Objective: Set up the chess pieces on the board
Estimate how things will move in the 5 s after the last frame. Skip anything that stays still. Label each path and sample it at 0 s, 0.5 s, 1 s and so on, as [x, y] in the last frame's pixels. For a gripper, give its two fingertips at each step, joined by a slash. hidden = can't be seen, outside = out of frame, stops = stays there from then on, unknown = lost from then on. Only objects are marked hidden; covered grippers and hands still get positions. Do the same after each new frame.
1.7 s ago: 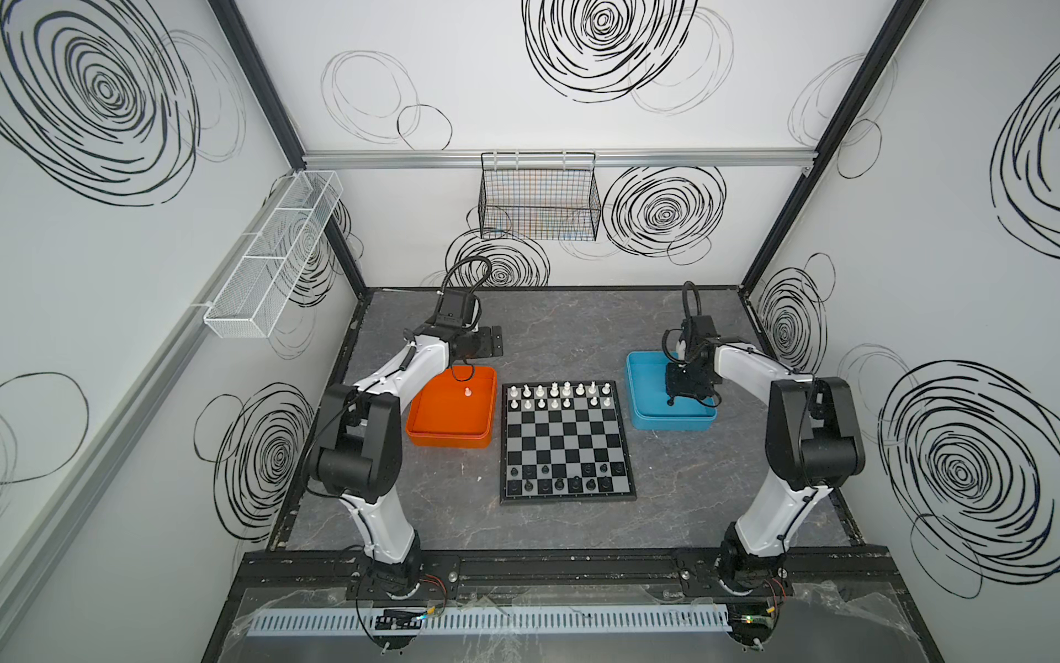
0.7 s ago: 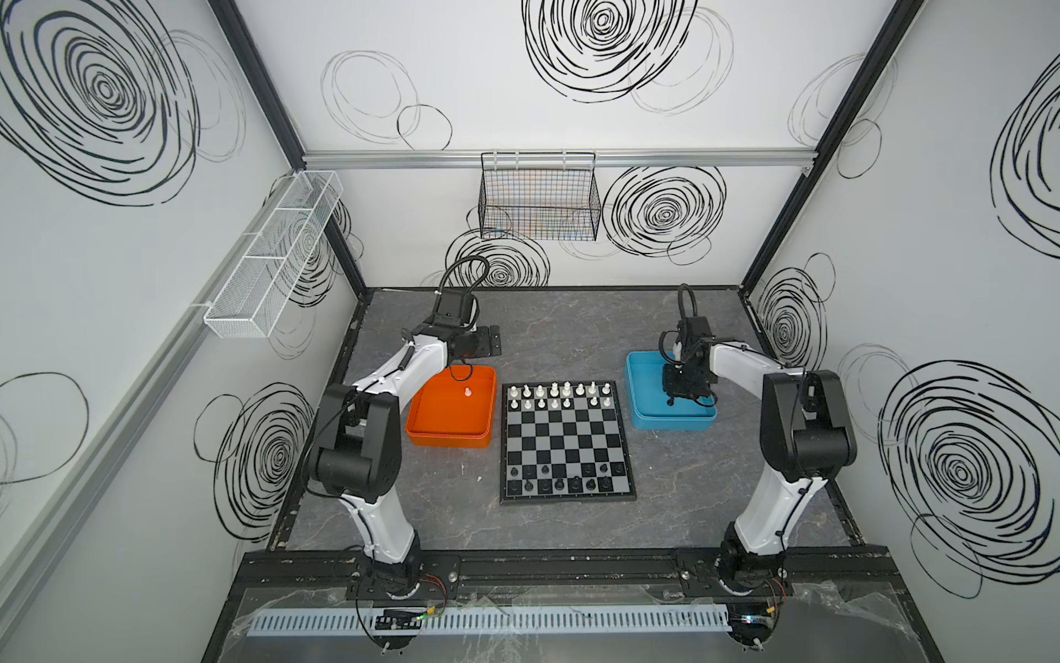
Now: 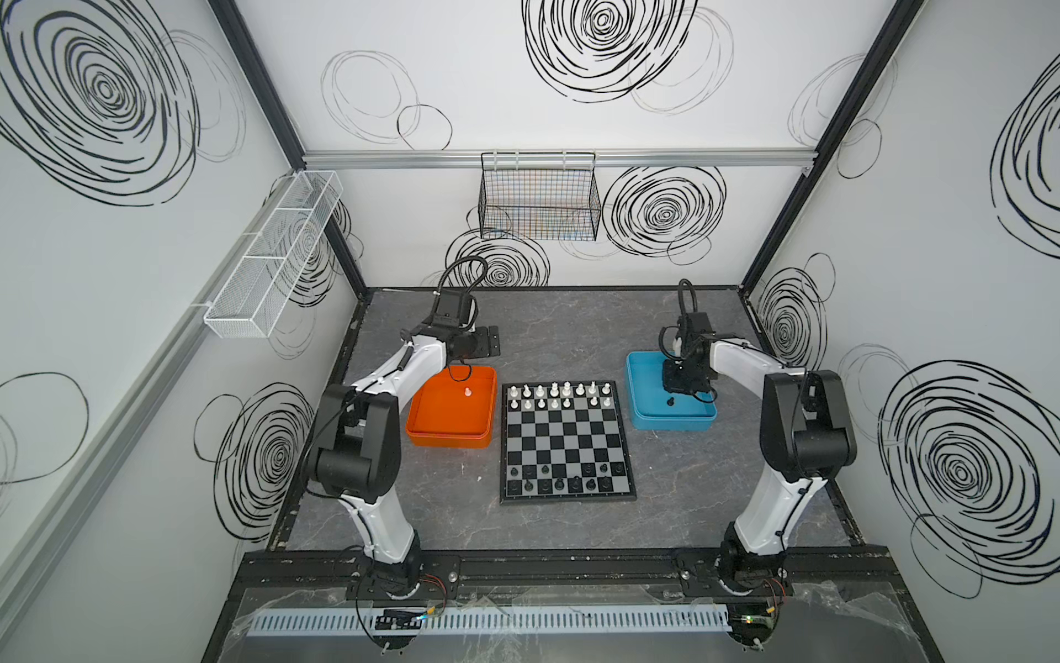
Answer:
right gripper: [669, 383]/[671, 390] [662, 378]/[664, 384] [638, 379]/[640, 386] [584, 425]/[588, 432] [568, 446]/[573, 451] [560, 463]/[564, 468] stops

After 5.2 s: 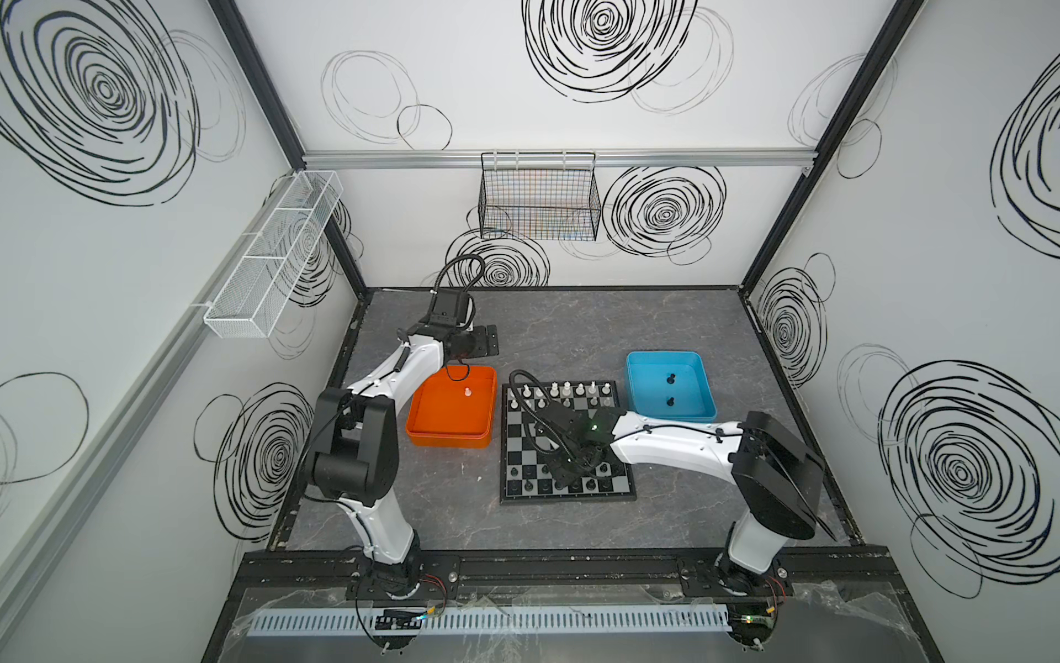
left gripper: [492, 336]/[492, 351] [492, 336]/[492, 351] [492, 336]/[492, 351] [492, 336]/[492, 351] [491, 336]/[491, 351] [486, 342]/[486, 357] [478, 355]/[478, 370] [473, 363]/[473, 378] [473, 371]/[472, 385] [473, 378]/[471, 391] [470, 383]/[469, 394]
right gripper: [558, 471]/[563, 476] [558, 471]/[563, 476] [558, 471]/[563, 476] [552, 464]/[561, 475] [564, 432]/[571, 446] [590, 390]/[594, 405] [609, 365]/[612, 381] [621, 355]/[622, 371] [623, 361]/[624, 378] stops

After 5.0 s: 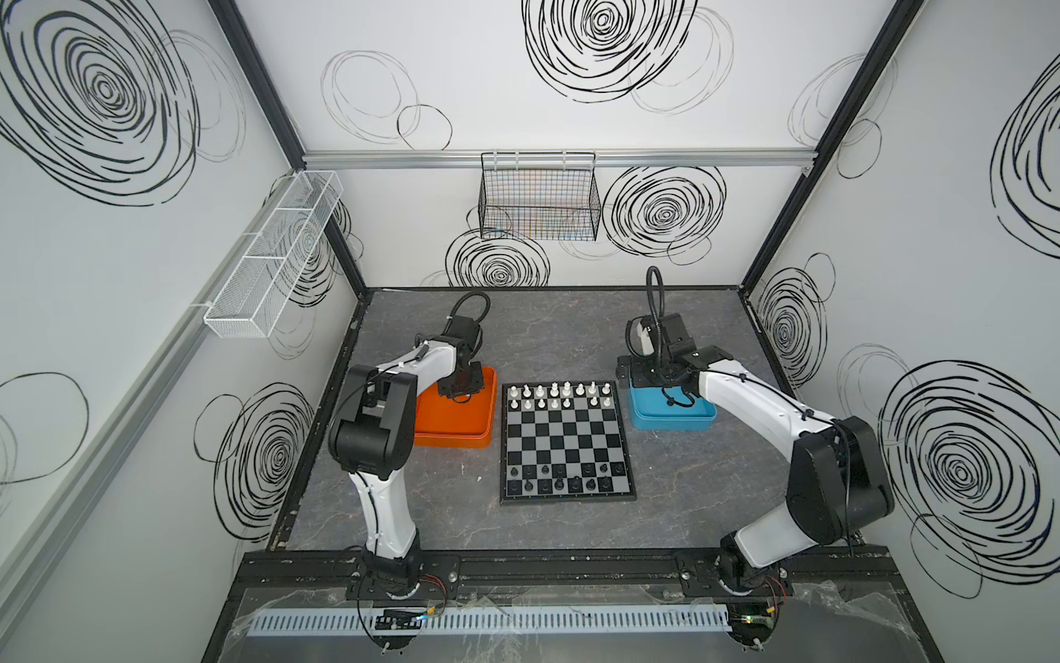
left gripper: [470, 383]/[469, 394] [470, 385]/[469, 394] [470, 385]/[469, 394] [470, 386]/[468, 394] [470, 387]/[467, 394] [470, 388]/[467, 394] [470, 388]/[467, 394] [470, 388]/[467, 394] [470, 386]/[467, 393] [490, 366]/[487, 373] [556, 374]/[552, 380]

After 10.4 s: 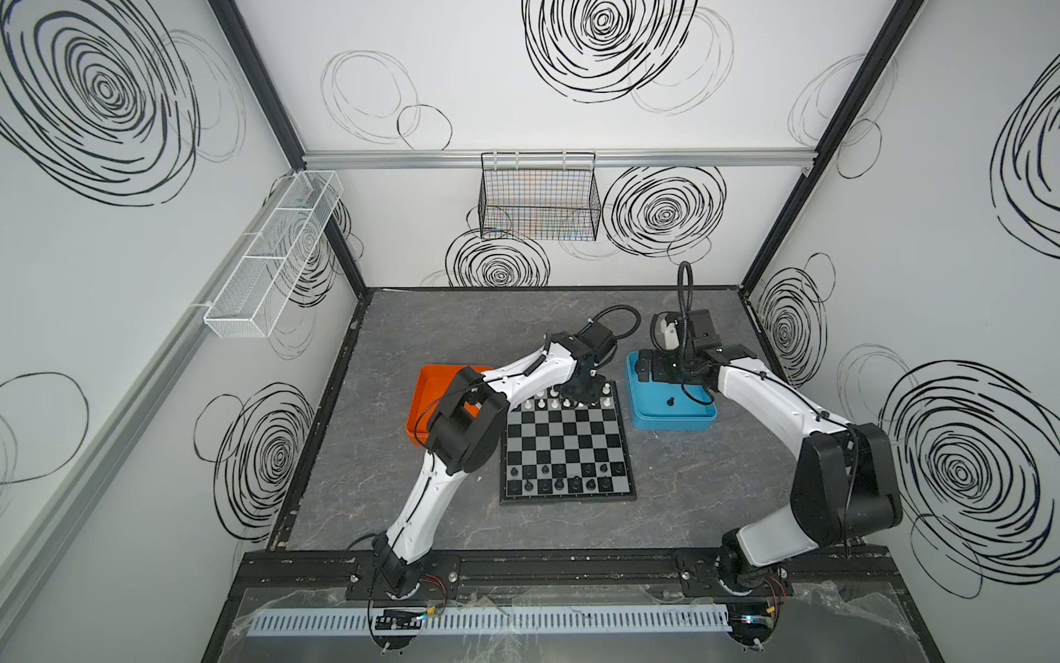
left gripper: [585, 396]/[580, 404] [589, 383]/[584, 395] [577, 358]/[572, 373] [521, 336]/[520, 351] [498, 332]/[498, 347] stops
right gripper: [644, 360]/[644, 376] [645, 359]/[645, 376] [651, 356]/[651, 373] [666, 353]/[666, 369] [668, 360]/[669, 375] [667, 368]/[669, 380] [668, 371]/[671, 381] [669, 373]/[671, 381] [669, 374]/[671, 381] [670, 371]/[672, 378] [659, 374]/[661, 381]

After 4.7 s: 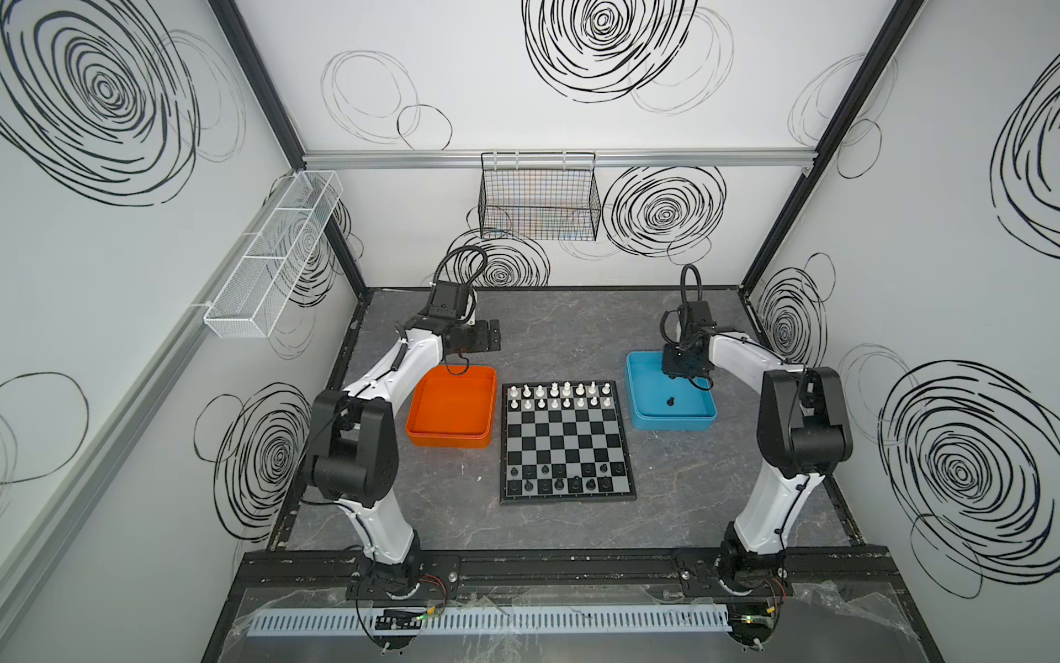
black chess rook: [672, 373] hidden hidden hidden hidden hidden hidden hidden hidden hidden [621, 484]
right gripper: [671, 370]/[672, 376] [646, 386]/[648, 392] [625, 433]/[628, 439] [619, 471]/[622, 477] [618, 481]/[621, 487] [619, 481]/[623, 488] [619, 482]/[623, 489] [619, 482]/[623, 489] [619, 481]/[623, 490] [624, 452]/[628, 465] [634, 411]/[636, 428]

